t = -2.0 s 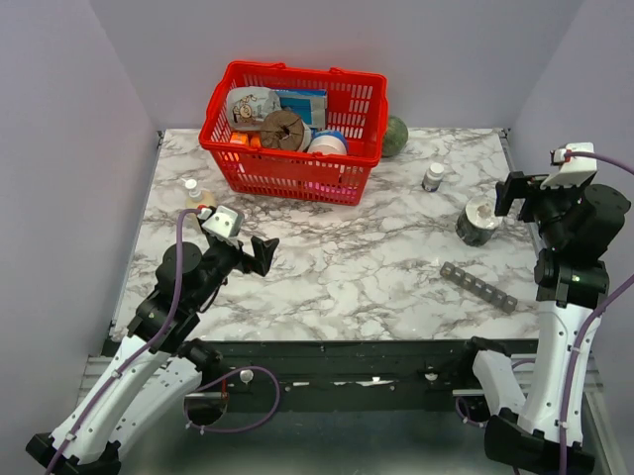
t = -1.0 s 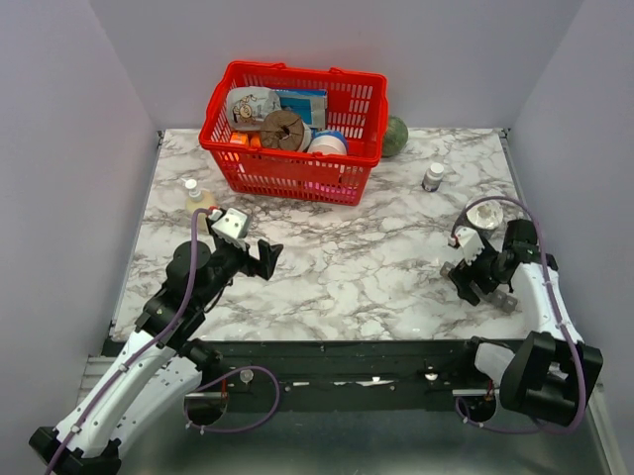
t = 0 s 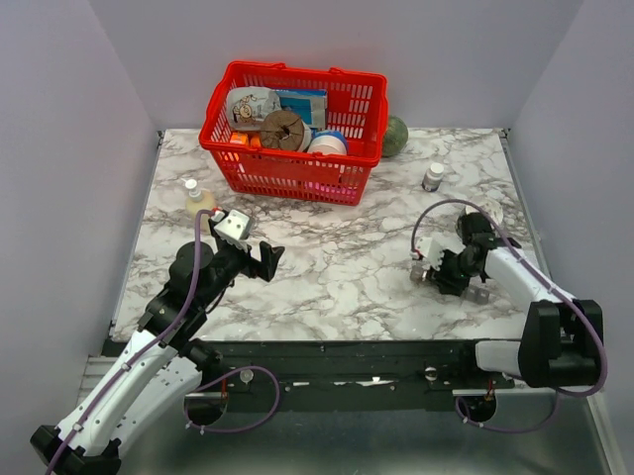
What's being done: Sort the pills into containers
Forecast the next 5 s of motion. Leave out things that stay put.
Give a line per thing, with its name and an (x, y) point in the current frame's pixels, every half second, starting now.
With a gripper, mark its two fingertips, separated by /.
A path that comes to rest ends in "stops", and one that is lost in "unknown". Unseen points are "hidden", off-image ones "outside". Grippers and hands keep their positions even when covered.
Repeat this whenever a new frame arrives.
grey weekly pill organizer: (450, 285) (347, 266) (344, 275) stops
robot's left gripper: (251, 229)/(283, 246) (245, 234)/(277, 248) (242, 236)/(275, 248) (270, 251)/(296, 259) (316, 269)/(320, 269) (325, 275)/(326, 275) stops
robot's right gripper: (441, 290)/(445, 277) (340, 270)/(338, 257) (342, 287)/(341, 266) (363, 293)/(356, 267) (350, 289)/(343, 266) (346, 287)/(342, 269) (344, 283)/(341, 269) (342, 284)/(340, 270) (343, 283)/(342, 269) (343, 283)/(343, 269) (345, 288)/(343, 269)

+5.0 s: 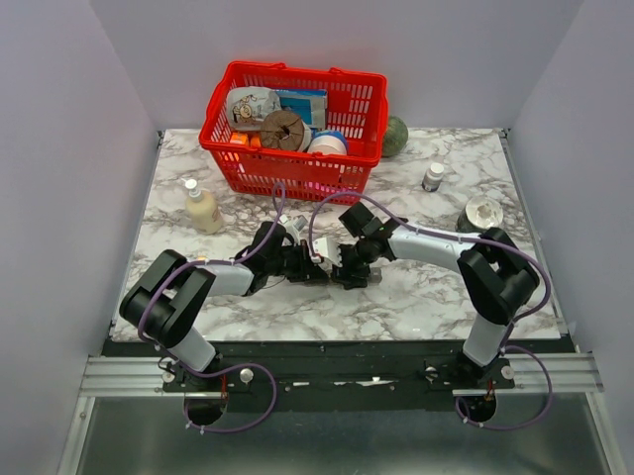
grey weekly pill organizer: (344, 276) (344, 276) (345, 276) (343, 267) (342, 268) (342, 268) (343, 268) (343, 267) (343, 263) (342, 258) (341, 253)
robot's left gripper: (325, 275)/(325, 275) (326, 276)/(326, 276) (327, 277)/(327, 277) (324, 285)/(324, 285) (312, 294)/(312, 294) (315, 269)/(316, 269) (323, 260)/(324, 260) (325, 259)/(326, 259) stops
robot's right gripper: (345, 288)/(343, 269) (342, 285)/(340, 271) (343, 283)/(342, 270) (341, 272)/(342, 259) (342, 274)/(343, 258) (342, 280)/(342, 253) (338, 279)/(338, 254) (339, 273)/(339, 252) (340, 267)/(340, 249) (341, 260)/(342, 243) (342, 252)/(344, 236)

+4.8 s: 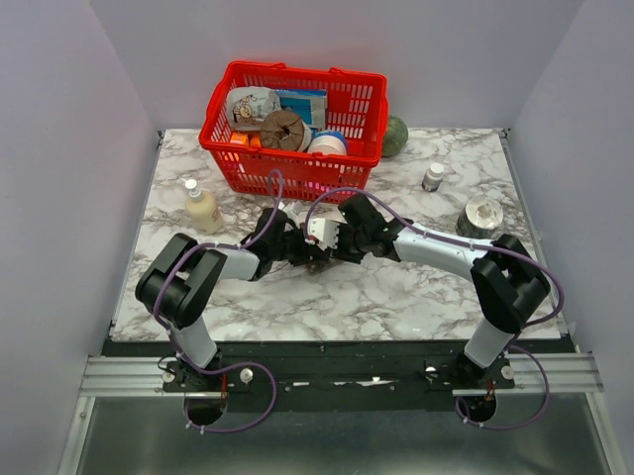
grey weekly pill organizer: (342, 254) (340, 251) (336, 250) (333, 248) (332, 247) (332, 247) (332, 247) (333, 248) (336, 252) (344, 264) (351, 272)
robot's left gripper: (326, 256)/(326, 256) (327, 255)/(327, 255) (327, 255)/(327, 255) (315, 256)/(325, 254) (311, 248)/(334, 254) (318, 240)/(342, 251) (319, 244)/(339, 254) (318, 252)/(338, 265) (316, 261)/(330, 270) (324, 279)/(333, 289) (331, 289)/(339, 300)
robot's right gripper: (342, 254)/(344, 239) (340, 247)/(342, 232) (331, 238)/(335, 223) (337, 238)/(341, 217) (364, 233)/(370, 211) (369, 234)/(374, 212) (368, 235)/(373, 213) (368, 238)/(372, 217) (367, 240)/(371, 219) (378, 278)/(374, 247) (364, 285)/(359, 268)

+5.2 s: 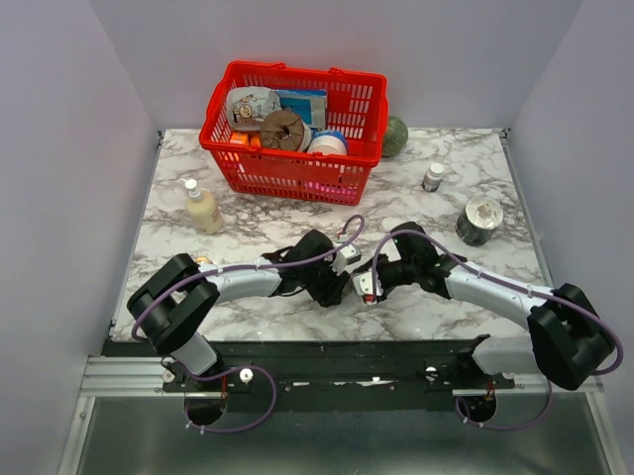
robot's right gripper: (359, 285)/(354, 270) (357, 284)/(352, 271) (354, 271)/(352, 263) (354, 274)/(352, 259) (358, 264)/(357, 256) (356, 259)/(356, 258) (357, 265)/(356, 264) (355, 268)/(355, 267) (351, 257)/(351, 256) (349, 259)/(350, 258) (351, 255)/(352, 252)

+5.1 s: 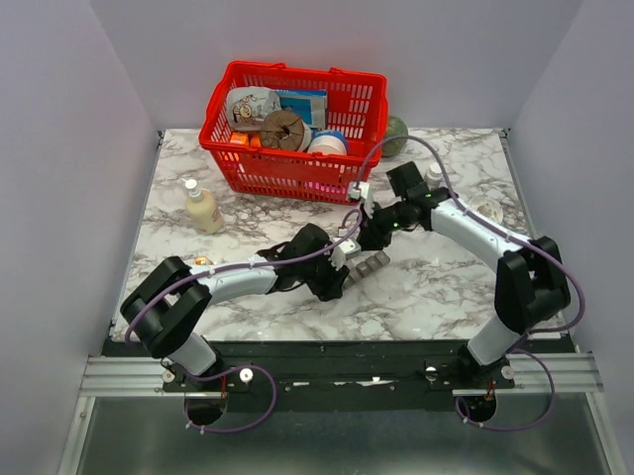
small clear bottle of yellow pills: (205, 269) hidden (205, 269) (206, 270) (206, 270) (207, 271) (216, 270) (273, 261) (336, 260) (343, 255) (345, 254)
robot's left gripper: (334, 284)/(342, 295) (333, 275)/(342, 289) (323, 257)/(343, 281) (247, 234)/(280, 235) (189, 268)/(217, 249) (189, 273)/(210, 258) (199, 268)/(212, 261) (268, 258)/(280, 259) (324, 250)/(333, 257) (334, 243)/(343, 249) (327, 236)/(347, 251)
robot's right gripper: (356, 249)/(357, 244) (378, 225)/(381, 214) (383, 226)/(388, 209) (381, 241)/(387, 210) (380, 242)/(385, 211) (380, 242)/(385, 211) (380, 242)/(385, 212) (370, 265)/(368, 232) (344, 273)/(343, 241) (339, 274)/(338, 255) (339, 275)/(336, 257)

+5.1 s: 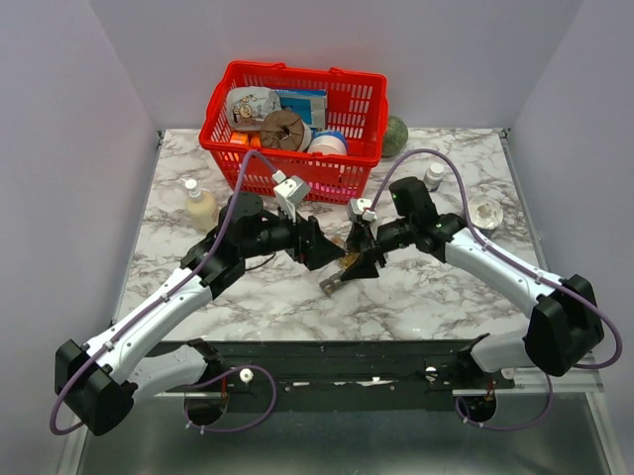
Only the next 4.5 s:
robot's left gripper: (325, 233)/(345, 250) (335, 245)/(345, 256) (334, 242)/(343, 244) (327, 239)/(342, 231) (308, 245)/(329, 260) (328, 258)/(336, 292) (341, 255)/(346, 280) (334, 253)/(341, 262) (331, 250)/(340, 244) (307, 243)/(328, 236)
robot's right gripper: (340, 277)/(336, 259) (342, 280)/(336, 262) (339, 270)/(338, 252) (339, 260)/(342, 243) (343, 272)/(340, 253) (348, 287)/(340, 269) (348, 290)/(340, 272) (344, 280)/(340, 262) (343, 268)/(343, 249) (343, 269)/(342, 251)

